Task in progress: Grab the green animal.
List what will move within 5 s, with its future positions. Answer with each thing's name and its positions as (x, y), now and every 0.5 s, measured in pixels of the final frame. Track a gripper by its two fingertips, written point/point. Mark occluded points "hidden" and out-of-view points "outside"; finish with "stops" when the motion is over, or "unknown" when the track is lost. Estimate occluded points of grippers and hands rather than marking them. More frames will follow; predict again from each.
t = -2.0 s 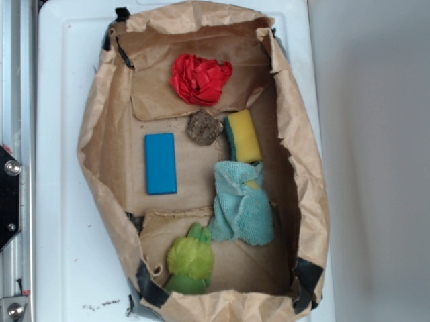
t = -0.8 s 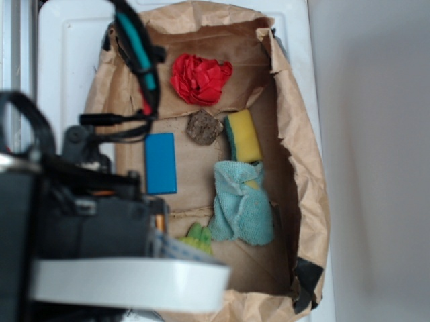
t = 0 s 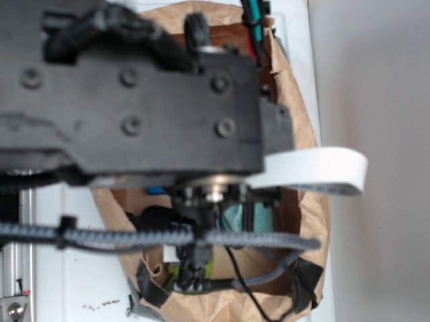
black robot gripper: (225, 127)/(225, 188) (227, 129)/(226, 189) (235, 134)/(232, 195) (249, 148)/(232, 203) (232, 158)/(188, 198) (232, 152)/(185, 187) (232, 154)/(185, 184) (240, 179)/(193, 210) (239, 190)/(191, 220) (234, 196)/(187, 226) (230, 202)/(183, 232)

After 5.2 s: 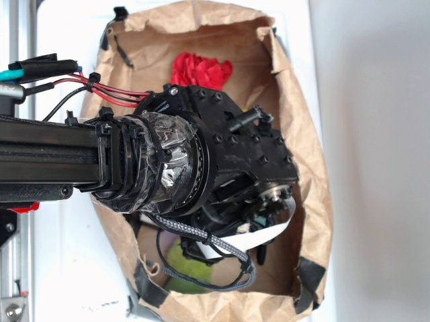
green plush animal: (191, 263) (185, 262) (184, 261) (183, 262) (183, 262) (183, 263) (187, 267) hidden (195, 255) (197, 246) (203, 230)
black robot gripper: (228, 205)/(181, 235) (217, 213)/(170, 240) (213, 217)/(164, 244) (210, 223)/(162, 248) (210, 226)/(161, 251) (210, 229)/(161, 253) (210, 237)/(164, 260) (203, 246)/(174, 261) (198, 242)/(174, 257) (197, 231)/(175, 246) (201, 215)/(182, 232)

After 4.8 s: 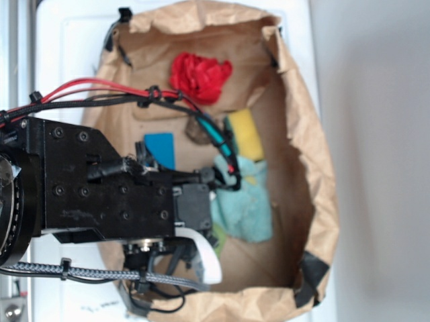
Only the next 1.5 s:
green plush animal: (198, 236) (208, 224) hidden hidden
black robot gripper: (198, 221)/(176, 237) (208, 203)/(192, 222) (221, 178)/(210, 199) (232, 158)/(225, 181)

